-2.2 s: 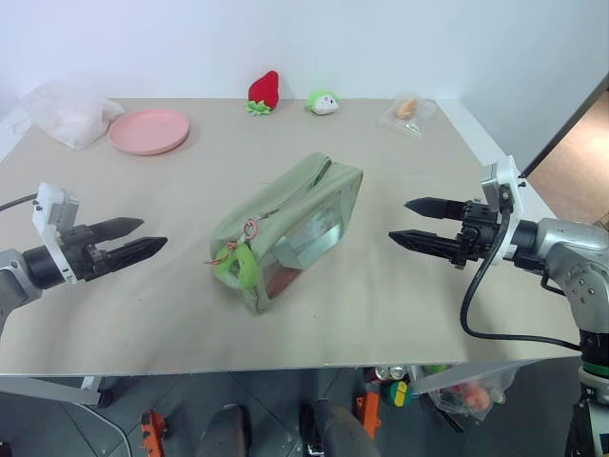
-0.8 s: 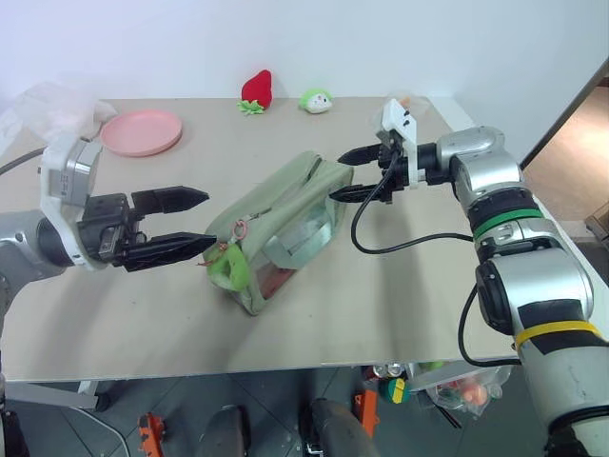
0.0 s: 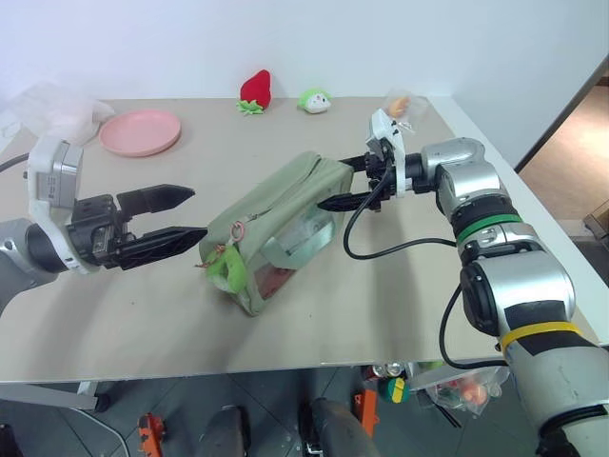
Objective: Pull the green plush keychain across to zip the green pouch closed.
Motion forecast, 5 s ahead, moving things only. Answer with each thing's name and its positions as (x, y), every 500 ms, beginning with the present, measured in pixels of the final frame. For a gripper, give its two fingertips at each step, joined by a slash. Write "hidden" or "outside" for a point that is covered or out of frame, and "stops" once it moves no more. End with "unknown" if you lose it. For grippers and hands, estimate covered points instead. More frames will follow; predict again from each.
left gripper: (196, 192)/(208, 230) (197, 191)/(210, 229) (199, 188)/(212, 226) (201, 186)/(216, 223) (205, 185)/(220, 223) (205, 185)/(220, 222) (205, 185)/(220, 222) stops
right gripper: (332, 164)/(317, 205) (340, 170)/(331, 203) (344, 168)/(336, 199) (347, 164)/(339, 195) (334, 160)/(326, 193) (336, 166)/(328, 201) (343, 164)/(342, 205) (335, 155)/(342, 199) (341, 136)/(341, 178) (344, 142)/(340, 176) (344, 157)/(337, 180)

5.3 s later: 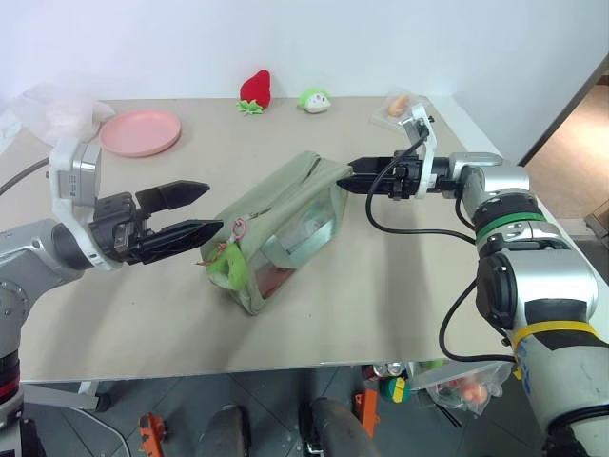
green pouch: (278, 229) (270, 229) (274, 221) (291, 204) (271, 228) (271, 233) (284, 228) stops
green plush keychain: (227, 267) (194, 233) (184, 222) (193, 224) (172, 214) (178, 215) (193, 221) stops
left gripper: (210, 187)/(225, 223) (210, 186)/(225, 222) (198, 182)/(214, 217) (169, 173)/(188, 205) (139, 181)/(156, 210) (145, 189)/(162, 219) (155, 186)/(172, 215) (160, 186)/(176, 215) (166, 195)/(180, 228) (174, 208)/(187, 235) (181, 222)/(192, 239)
right gripper: (344, 166)/(336, 183) (338, 172)/(332, 181) (344, 173)/(339, 180) (366, 171)/(361, 179) (346, 209)/(340, 216) (348, 217)/(343, 224) (365, 203)/(355, 220) (375, 188)/(367, 214) (358, 204)/(345, 236) (355, 207)/(345, 225) (353, 211)/(346, 222)

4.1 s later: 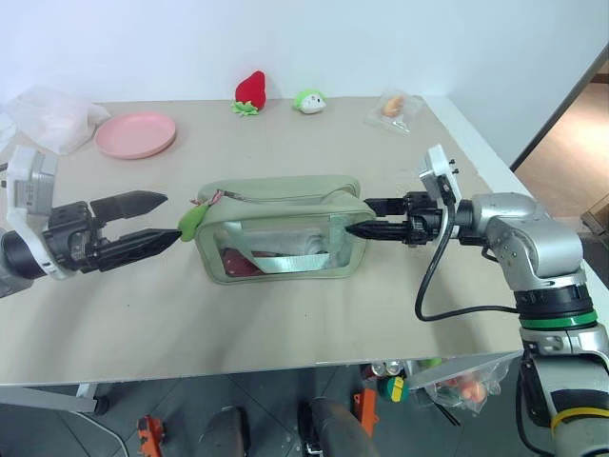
green pouch: (284, 228) (284, 229) (284, 231) (284, 232) (284, 232) (284, 232) (284, 232) (285, 233) (287, 236) (291, 239) (297, 241)
green plush keychain: (193, 221) (194, 219) (194, 217) (214, 206) (239, 193) (258, 182) (258, 182) (257, 183) (256, 186) (258, 189) (264, 191)
left gripper: (168, 197)/(183, 232) (176, 211)/(188, 236) (183, 225)/(193, 240) (203, 215)/(208, 224) (222, 200)/(228, 212) (226, 179)/(233, 195) (214, 205)/(224, 221) (206, 226)/(217, 239) (212, 222)/(218, 229) (221, 222)/(225, 226) (227, 223)/(231, 227)
right gripper: (357, 204)/(344, 228) (354, 208)/(345, 225) (352, 212)/(346, 221) (352, 213)/(346, 221) (352, 214)/(346, 222) (352, 215)/(345, 223) (353, 217)/(346, 224) (355, 214)/(349, 224) (364, 194)/(356, 214) (352, 133)/(342, 166) (285, 143)/(277, 177)

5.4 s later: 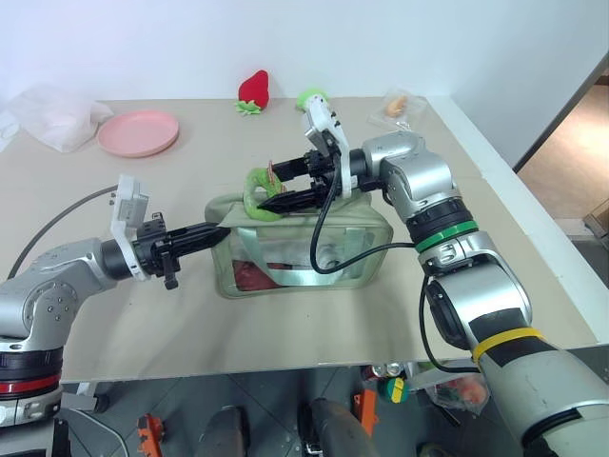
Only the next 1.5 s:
green pouch: (298, 242) (302, 241) (310, 239) (305, 246)
green plush keychain: (264, 194) (271, 192) (402, 181) hidden
right gripper: (264, 172)/(257, 207) (269, 183)/(265, 190) (400, 174)/(395, 179) (374, 245)/(372, 250)

